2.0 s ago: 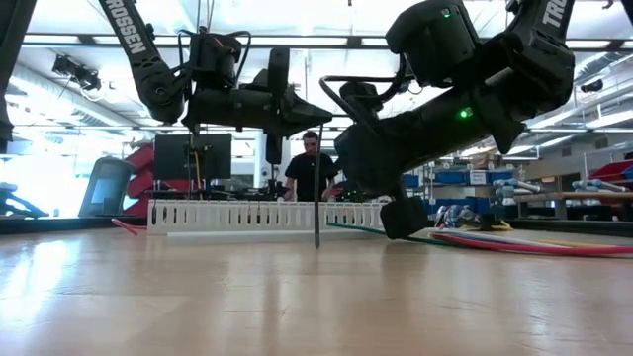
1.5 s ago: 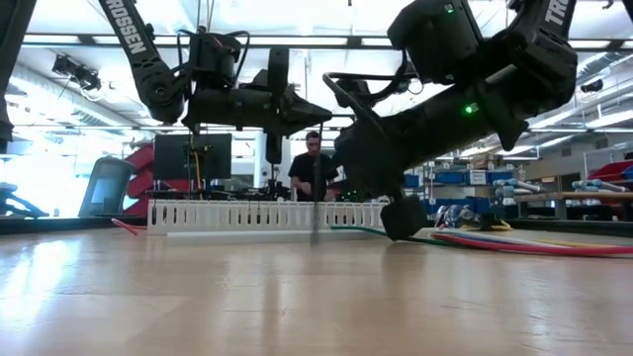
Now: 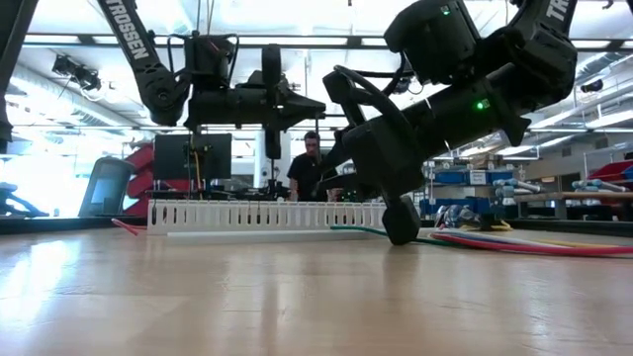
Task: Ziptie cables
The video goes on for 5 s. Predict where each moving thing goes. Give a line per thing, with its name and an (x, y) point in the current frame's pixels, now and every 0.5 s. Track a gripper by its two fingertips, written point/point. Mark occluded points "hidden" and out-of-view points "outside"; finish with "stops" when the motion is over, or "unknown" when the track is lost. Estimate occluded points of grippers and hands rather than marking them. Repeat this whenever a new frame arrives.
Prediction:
black zip tie: (318, 158) (315, 149) (325, 125) (331, 111) (332, 112) (324, 106) (324, 99) (319, 103) (318, 106) (318, 111) (314, 119)
robot's left gripper: (326, 107)/(326, 107) (323, 108)/(323, 108) (342, 92)/(342, 92) (346, 90)/(346, 90) (349, 84)/(349, 84) (330, 68)/(330, 68) (338, 69)/(338, 69) (341, 66)/(341, 66) (341, 70)/(341, 71) (342, 69)/(342, 69) (340, 87)/(340, 88)
robot's right gripper: (310, 200)/(308, 197) (308, 194)/(308, 194) (308, 96)/(308, 96) (314, 95)/(314, 95) (316, 92)/(316, 92) (317, 83)/(317, 83) (313, 71)/(313, 71) (304, 76)/(304, 76) (304, 76)/(304, 76) stops

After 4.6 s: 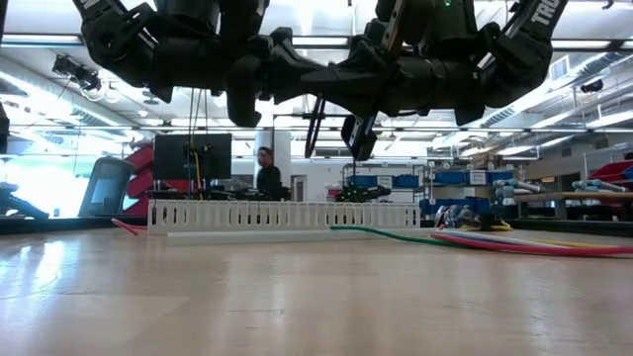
black zip tie: (318, 112) (314, 121) (314, 129) (312, 132) (310, 132) (307, 135) (303, 142) (304, 139) (306, 135) (308, 131) (306, 130)
robot's left gripper: (341, 78)/(341, 79) (340, 88)/(339, 89) (338, 90)/(338, 90) (335, 97)/(335, 97) (332, 97)/(332, 97) (329, 99)/(329, 100) (325, 114)/(325, 114) (328, 109)/(328, 109) (330, 104)/(330, 104) (330, 104)/(330, 104) (326, 115)/(326, 116)
robot's right gripper: (304, 81)/(304, 81) (304, 83)/(304, 83) (304, 88)/(304, 88) (306, 85)/(304, 96) (313, 86)/(310, 99) (320, 99)/(317, 111) (341, 105)/(336, 117) (338, 88)/(334, 99) (321, 82)/(317, 92) (317, 84)/(317, 84) (321, 93)/(321, 93)

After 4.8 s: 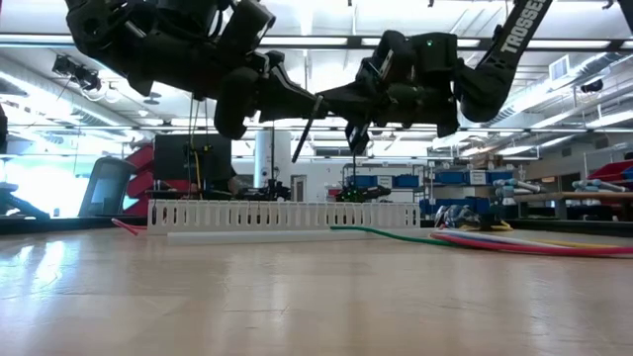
black zip tie: (308, 127) (305, 134) (296, 139) (277, 135) (278, 136) (273, 128) (269, 121) (267, 120) stops
robot's left gripper: (328, 109)/(328, 110) (325, 119)/(325, 120) (314, 122)/(314, 122) (292, 117)/(292, 118) (293, 118)/(293, 118) (292, 111)/(292, 111) (288, 104)/(288, 104) (288, 104)/(288, 104) (289, 100)/(289, 100) stops
robot's right gripper: (317, 97)/(317, 97) (330, 83)/(328, 86) (355, 105)/(348, 118) (420, 116)/(419, 117) (464, 143)/(464, 143) (489, 127)/(489, 127) (527, 127)/(527, 127) (580, 133)/(580, 133) outside outside outside

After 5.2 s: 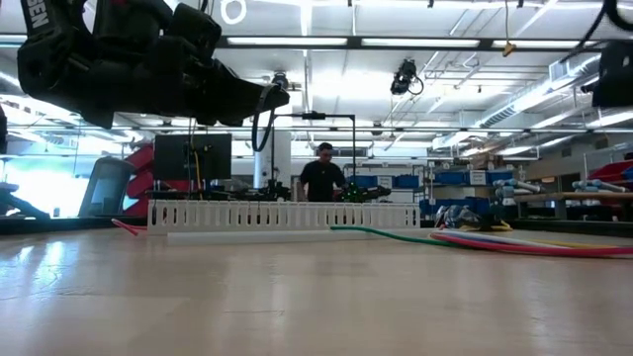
black zip tie: (263, 119) (254, 136) (249, 151) (249, 151) (249, 151) (249, 149) (272, 89) (307, 104) (315, 125) (314, 153) (312, 173)
multicoloured cable bundle: (529, 240) (529, 240) (529, 240) (529, 240) (537, 243) (544, 241) (473, 196) (427, 197) (398, 205) (376, 217) (368, 229)
robot's left gripper: (289, 99)/(288, 98) (284, 118)/(284, 118) (280, 134)/(280, 134) (280, 134)/(280, 134) (280, 135)/(279, 135) (280, 132)/(280, 132) (299, 76)/(299, 76) (330, 90)/(330, 90) (333, 104)/(333, 104) (335, 154)/(335, 154) (337, 155)/(337, 155)
robot's right gripper: outside outside outside outside outside (587, 219)/(587, 219) (427, 134)/(427, 134) (369, 129)/(369, 129) (346, 157)/(346, 157) (329, 161)/(328, 161) (324, 170)/(322, 167)

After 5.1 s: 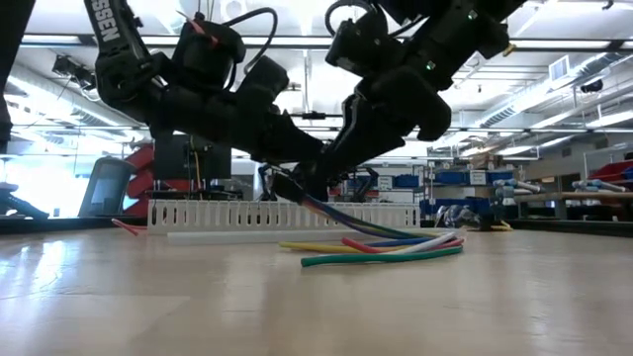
black zip tie: (312, 176) (310, 191) (310, 191) (318, 167) (316, 177) (317, 179) (319, 177) (322, 172) stops
robot's left gripper: (337, 156)/(337, 156) (329, 175)/(329, 175) (329, 175)/(329, 175) (339, 147)/(339, 147) (335, 160)/(335, 160) (335, 161)/(335, 161) (333, 165)/(333, 165) (334, 162)/(334, 162) (333, 162)/(334, 162) (332, 161)/(335, 161) (303, 158)/(303, 157)
robot's right gripper: (326, 169)/(323, 167) (384, 185)/(386, 184) (448, 154)/(451, 158) (398, 153)/(398, 157) (341, 141)/(340, 148) (321, 138)/(319, 148) (328, 134)/(324, 145) (320, 129)/(318, 136) (319, 141)/(319, 141) stops

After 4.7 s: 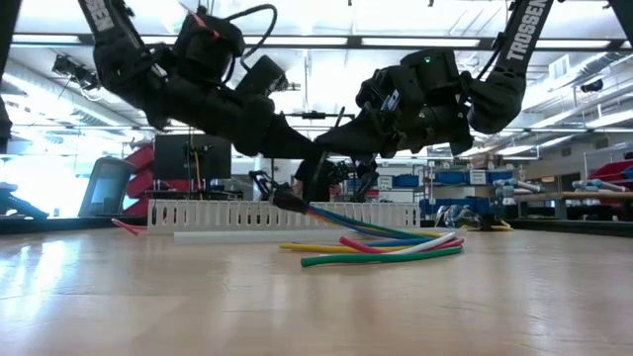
black zip tie: (321, 167) (321, 171) (321, 171) (321, 171) (322, 172) (325, 175) (330, 182) (339, 189) (390, 170) (395, 178) (407, 176)
multicoloured cable bundle: (367, 232) (367, 233) (367, 233) (367, 233) (367, 233) (370, 233) (355, 229) (341, 225) (354, 210) (348, 223) (360, 239)
robot's left gripper: (325, 154)/(327, 154) (294, 182)/(292, 179) (288, 202)/(287, 202) (284, 206)/(285, 206) (297, 215)/(299, 214) (298, 213)/(299, 212) (282, 183)/(282, 183) (220, 187)/(220, 186) (204, 135)/(202, 132) (185, 172)/(184, 171) (234, 155)/(233, 154)
robot's right gripper: (319, 141)/(319, 141) (320, 143)/(320, 143) (320, 142)/(320, 142) (320, 141)/(320, 141) (320, 141)/(320, 141) (320, 141)/(320, 141) (327, 158)/(327, 158) (353, 149)/(353, 149) (407, 124)/(407, 124) (400, 128)/(400, 128) (393, 127)/(393, 127)

